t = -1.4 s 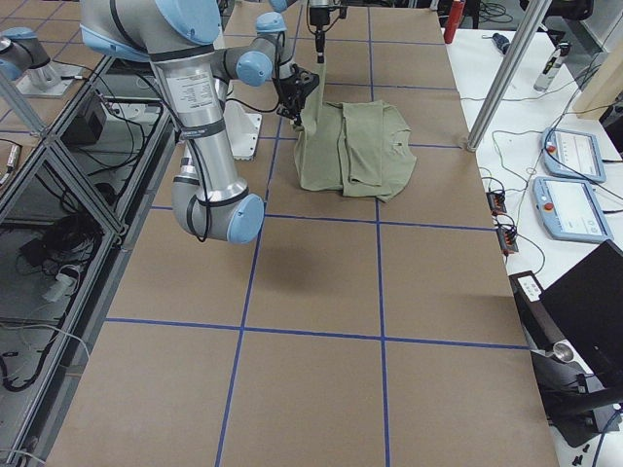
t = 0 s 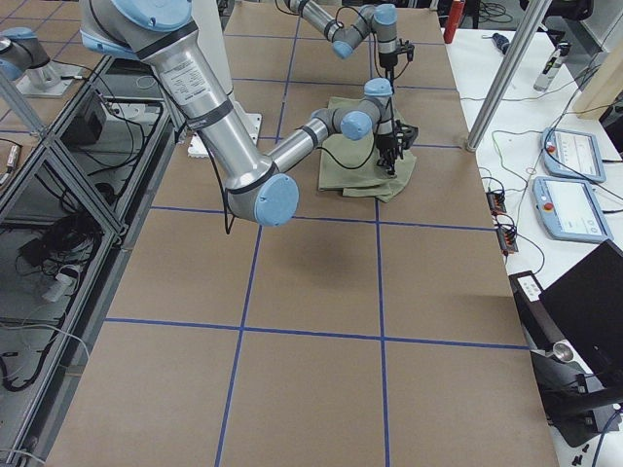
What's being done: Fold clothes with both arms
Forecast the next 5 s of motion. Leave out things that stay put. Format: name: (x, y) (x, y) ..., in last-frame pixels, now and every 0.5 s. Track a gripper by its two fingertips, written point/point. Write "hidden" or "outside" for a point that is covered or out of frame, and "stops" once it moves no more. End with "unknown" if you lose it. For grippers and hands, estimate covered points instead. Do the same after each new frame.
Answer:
olive green shirt: (366, 149) (366, 149) (365, 149) (365, 149) (365, 149) (365, 149) (365, 149) (365, 149) (370, 139) (376, 126) (381, 122)
robot's left gripper: (390, 94)/(390, 95) (387, 103)/(387, 104) (386, 103)/(385, 105) (375, 91)/(372, 99) (343, 97)/(340, 104) (337, 99)/(334, 107) (334, 102)/(332, 109) (333, 107)/(333, 107) (348, 96)/(348, 96) (380, 76)/(380, 77) (405, 72)/(405, 72)
robot's right gripper: (391, 173)/(391, 173) (396, 182)/(396, 183) stops

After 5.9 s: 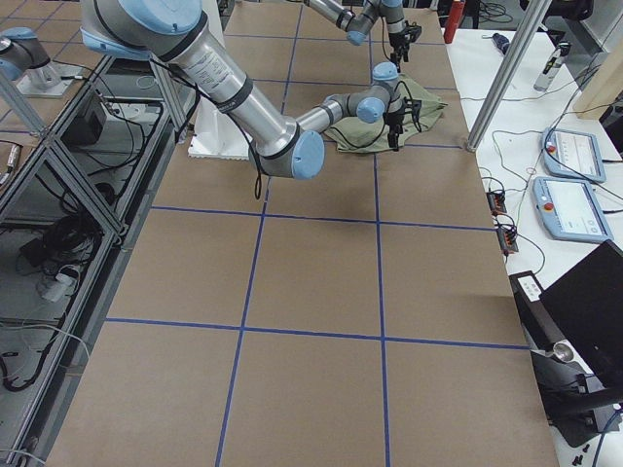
olive green shirt: (388, 116) (388, 116) (388, 116) (388, 116) (388, 116) (387, 115) (379, 119) (372, 123) (364, 131) (356, 140) (356, 141)
robot's right gripper: (400, 135)/(396, 151) (393, 137)/(390, 153) (391, 138)/(389, 153) (390, 139)/(388, 152) (390, 142)/(389, 148) (391, 139)/(390, 140) (383, 132)/(383, 133) (352, 141)/(352, 141) (327, 148)/(327, 148) (341, 165)/(340, 166) (349, 165)/(347, 172)

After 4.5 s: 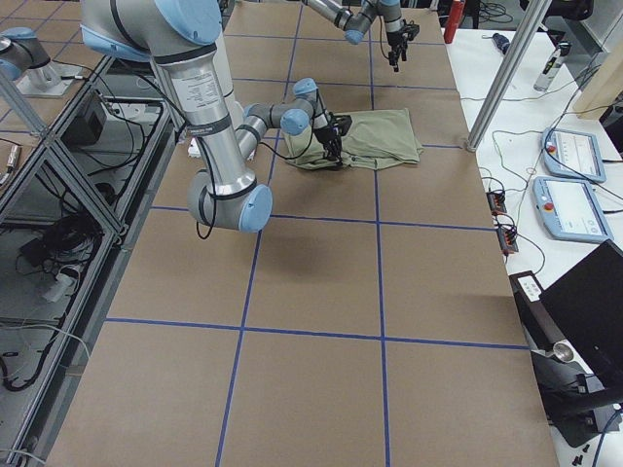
robot's left gripper: (403, 64)/(396, 74) (403, 64)/(396, 74) (403, 64)/(395, 74) (401, 64)/(394, 74) (401, 64)/(394, 74) (400, 65)/(393, 74) (400, 64)/(392, 74) (399, 65)/(392, 74) (400, 65)/(393, 74) (395, 65)/(389, 73) (358, 74)/(357, 78)
robot's right gripper: (341, 165)/(340, 166) (349, 165)/(347, 172) (346, 142)/(340, 158) (350, 133)/(348, 147) (363, 136)/(364, 148) (364, 137)/(365, 149) (349, 144)/(352, 154) (342, 155)/(348, 163) (348, 178)/(357, 186) (355, 161)/(361, 173) (350, 144)/(349, 163)

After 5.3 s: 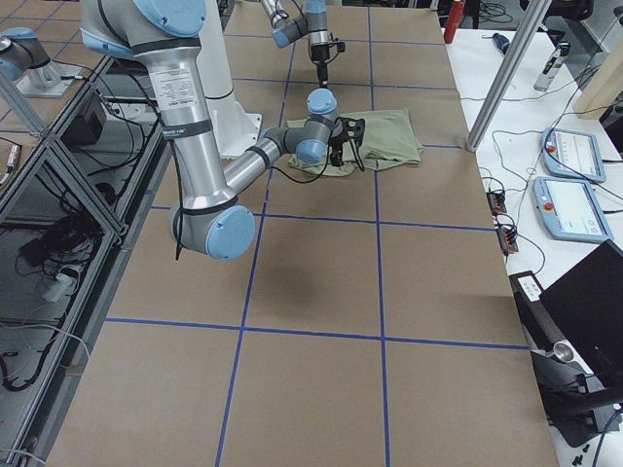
robot's left gripper: (324, 90)/(326, 92) (293, 111)/(297, 115) (286, 117)/(290, 122) (286, 120)/(290, 124) (288, 120)/(292, 125) stops
robot's right gripper: (345, 143)/(342, 164) (344, 143)/(340, 165) (343, 144)/(339, 166) (343, 144)/(339, 166) (342, 144)/(338, 166) (342, 144)/(338, 166) (342, 144)/(338, 166) (342, 145)/(338, 166) (342, 145)/(337, 167) (334, 145)/(325, 164) (320, 146)/(311, 164)

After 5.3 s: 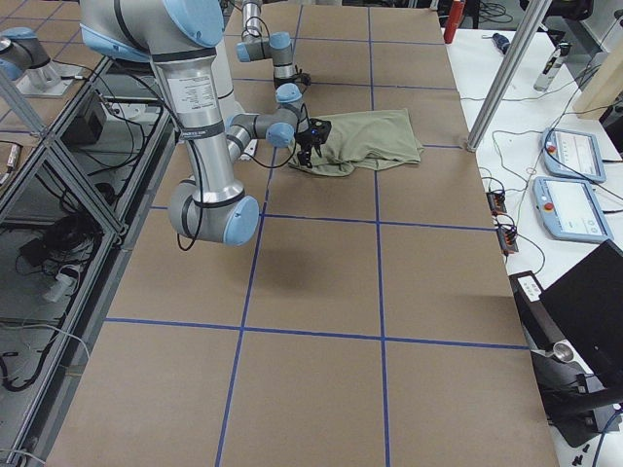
olive green shirt: (355, 141) (355, 141) (355, 141) (356, 141) (356, 141) (356, 141) (352, 142) (347, 144) (343, 148) (340, 152) (343, 153)
robot's left gripper: (290, 125)/(290, 125) (290, 125)/(290, 125) (290, 125)/(290, 125) (290, 125)/(290, 125) (290, 125)/(290, 125) (290, 125)/(290, 125) (289, 110)/(289, 110) (280, 79)/(280, 79) (302, 90)/(302, 90) (329, 106)/(329, 106) (338, 117)/(338, 117)
robot's right gripper: (318, 150)/(311, 168) (315, 155)/(309, 172) (314, 158)/(308, 174) (314, 158)/(309, 175) (314, 163)/(311, 172) (314, 165)/(313, 166) (306, 146)/(305, 148) (286, 119)/(285, 121) (305, 128)/(305, 130) (337, 142)/(336, 143) (358, 155)/(357, 156)

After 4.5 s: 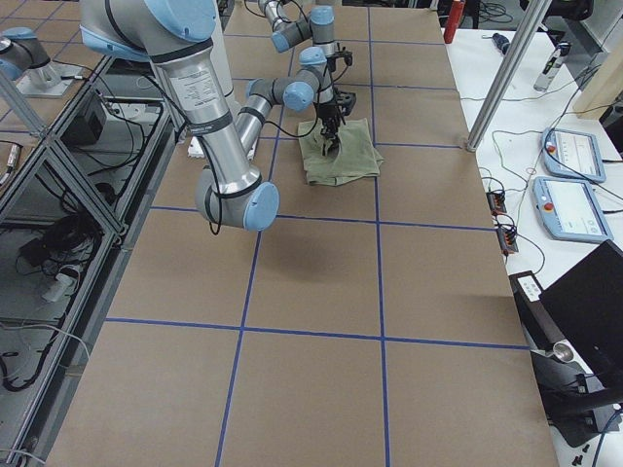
robot's left gripper: (329, 106)/(329, 106) (338, 117)/(338, 117) (347, 117)/(347, 118) (348, 114)/(349, 118) (350, 107)/(350, 115) (351, 106)/(351, 114) (350, 105)/(350, 113) (350, 104)/(349, 111) (347, 103)/(347, 110) (342, 111)/(343, 119) (351, 117)/(353, 129)
robot's right gripper: (337, 142)/(336, 143) (358, 155)/(357, 156) (367, 158)/(366, 159) (375, 151)/(372, 158) (367, 132)/(362, 147) (334, 141)/(333, 156) (340, 149)/(341, 162) (371, 152)/(372, 164) (404, 158)/(406, 170) (420, 151)/(425, 165) (420, 152)/(425, 166)

